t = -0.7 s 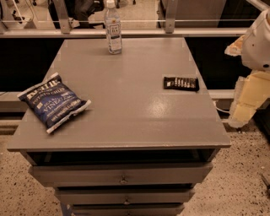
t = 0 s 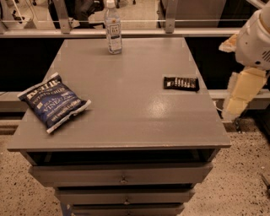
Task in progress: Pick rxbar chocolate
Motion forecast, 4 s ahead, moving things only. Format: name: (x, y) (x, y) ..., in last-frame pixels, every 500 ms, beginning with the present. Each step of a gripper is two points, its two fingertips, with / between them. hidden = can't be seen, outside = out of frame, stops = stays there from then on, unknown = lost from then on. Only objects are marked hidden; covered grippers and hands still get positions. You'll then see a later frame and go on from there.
black chocolate rxbar: (181, 84) (181, 84) (181, 84) (181, 84) (181, 84) (182, 82) (182, 81) (182, 79) (181, 74)
robot gripper: (226, 118)/(220, 48) (214, 104)/(211, 44) (202, 89)/(202, 39) (193, 90)/(196, 46) (187, 91)/(192, 53) (184, 88)/(188, 62) (182, 86)/(184, 70) (180, 82)/(181, 73) (179, 78)/(181, 67)

